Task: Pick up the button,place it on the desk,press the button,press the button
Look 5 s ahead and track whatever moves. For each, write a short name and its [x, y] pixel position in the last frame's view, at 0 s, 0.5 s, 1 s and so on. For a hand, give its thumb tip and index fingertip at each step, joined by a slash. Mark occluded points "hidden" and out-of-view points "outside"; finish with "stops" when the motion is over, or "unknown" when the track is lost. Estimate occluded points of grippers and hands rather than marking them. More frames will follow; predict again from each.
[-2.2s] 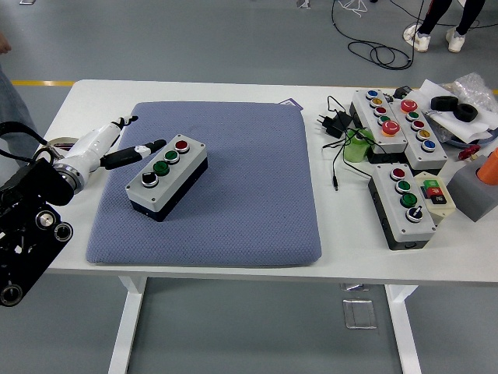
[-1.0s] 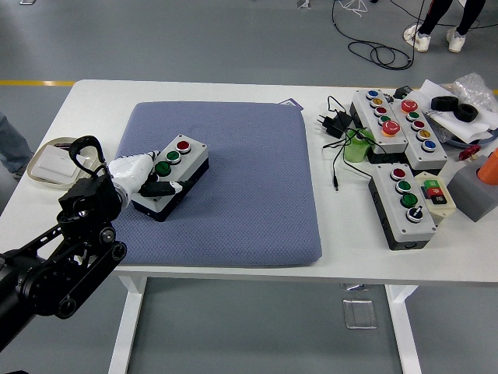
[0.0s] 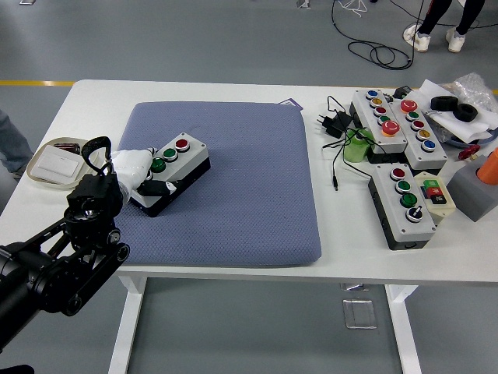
grey and black push-button box: [167, 175] [171, 173] [200, 165] [223, 181] [224, 187] [219, 189] [219, 187] [215, 187] stops
white and black robot hand: [181, 184]/[158, 152] [185, 181]/[163, 149] [205, 179]/[195, 138] [222, 197]/[228, 154] [222, 202]/[230, 160] [219, 203]/[226, 163] [218, 203]/[226, 161] [211, 205]/[226, 163] [201, 203]/[225, 163] [195, 202]/[224, 161] [190, 204]/[222, 162]

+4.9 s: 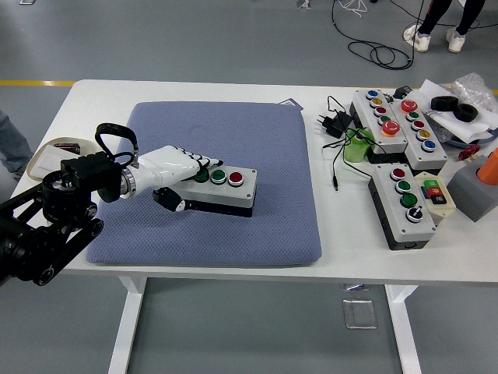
white and black robot hand: [189, 205]/[222, 163] [194, 201]/[221, 161] [199, 189]/[226, 146] [212, 183]/[240, 147] [206, 187]/[228, 173] [200, 188]/[220, 175] [196, 191]/[219, 175] [208, 182]/[230, 169] [212, 188]/[233, 176] [211, 194]/[233, 180] [209, 189]/[232, 171]

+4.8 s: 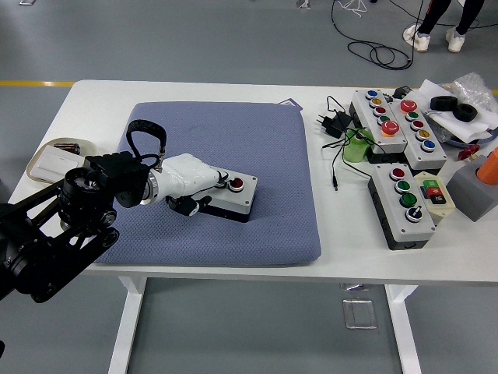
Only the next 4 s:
white and black robot hand: [210, 199]/[234, 184] [206, 174]/[230, 152] [177, 105]/[176, 83] [95, 87]/[110, 58] [29, 100]/[61, 72] [34, 111]/[72, 84] [45, 131]/[80, 102] [51, 152]/[86, 122] [52, 157]/[84, 124]

